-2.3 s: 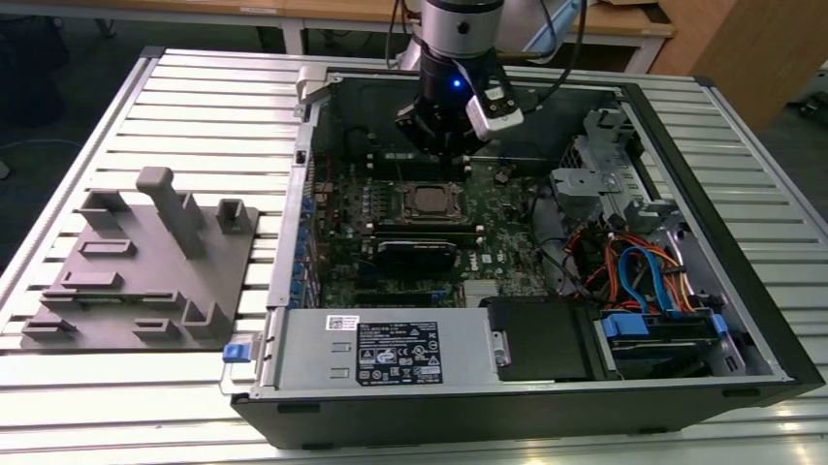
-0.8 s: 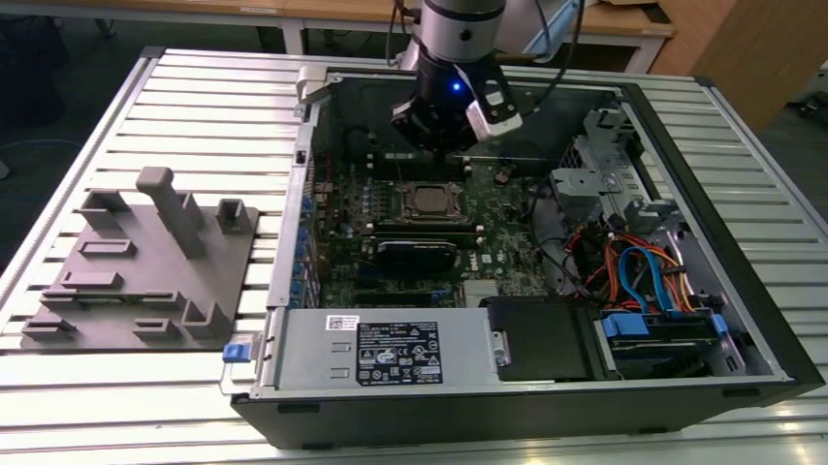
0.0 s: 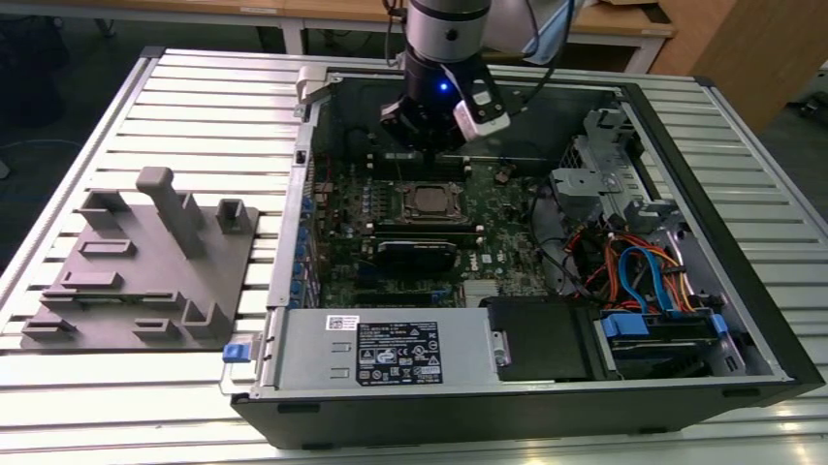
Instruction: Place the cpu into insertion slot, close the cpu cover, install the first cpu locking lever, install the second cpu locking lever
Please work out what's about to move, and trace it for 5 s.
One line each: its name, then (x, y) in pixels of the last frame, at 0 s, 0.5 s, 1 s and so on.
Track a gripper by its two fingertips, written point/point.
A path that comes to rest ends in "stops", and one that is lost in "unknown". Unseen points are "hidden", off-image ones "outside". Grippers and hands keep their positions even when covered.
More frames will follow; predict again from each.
gripper: (426, 175)/(426, 175) (425, 175)/(425, 175) (425, 175)/(425, 175) (425, 175)/(425, 175) (418, 175)/(418, 175) (408, 175)/(408, 175) (404, 175)/(404, 175) (403, 175)/(403, 175) (396, 176)/(396, 176) (390, 176)/(390, 175) (389, 174)/(388, 174)

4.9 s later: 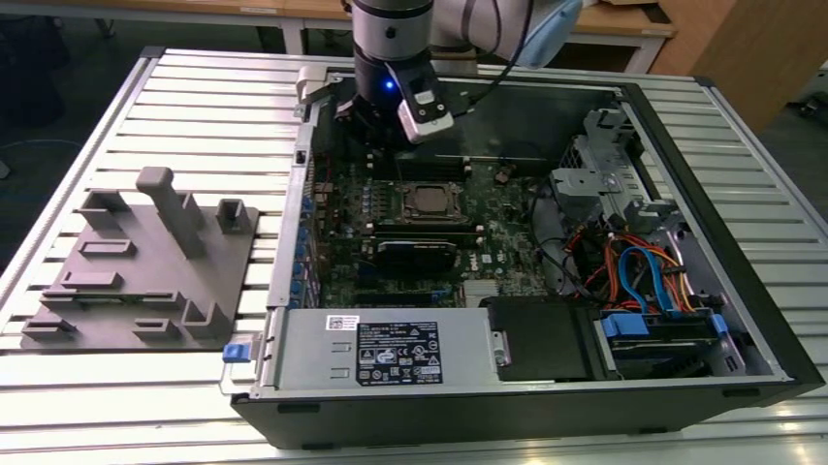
metal cpu locking lever: (399, 169) (399, 169) (399, 169) (399, 169) (399, 169) (402, 168) (403, 168) (405, 168) (410, 169) (415, 170) (420, 171)
gripper: (389, 175)/(389, 175) (388, 171)/(388, 171) (387, 167)/(387, 167) (386, 163)/(386, 163) (388, 162)/(388, 162) (394, 162)/(394, 162) (397, 162)/(397, 162) stops

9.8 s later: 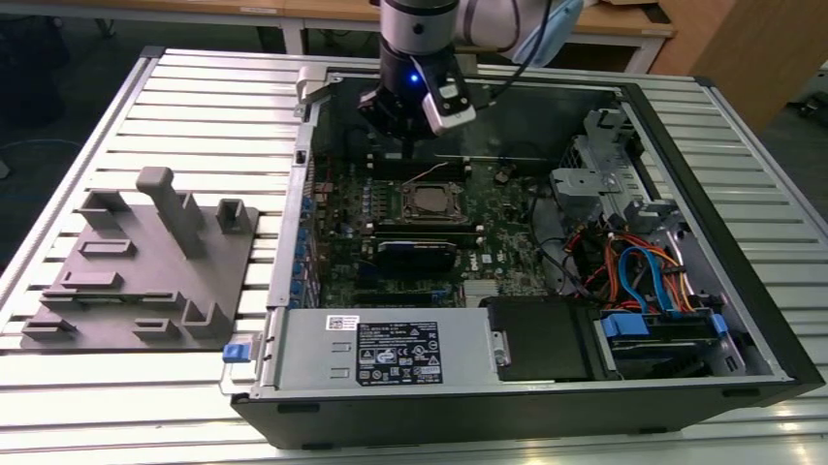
gripper: (407, 162)/(407, 162) (409, 163)/(409, 163) (411, 167)/(411, 167) (414, 170)/(414, 170) (419, 170)/(419, 170) (421, 172)/(421, 172) (423, 173)/(423, 173) (425, 173)/(425, 173) stops

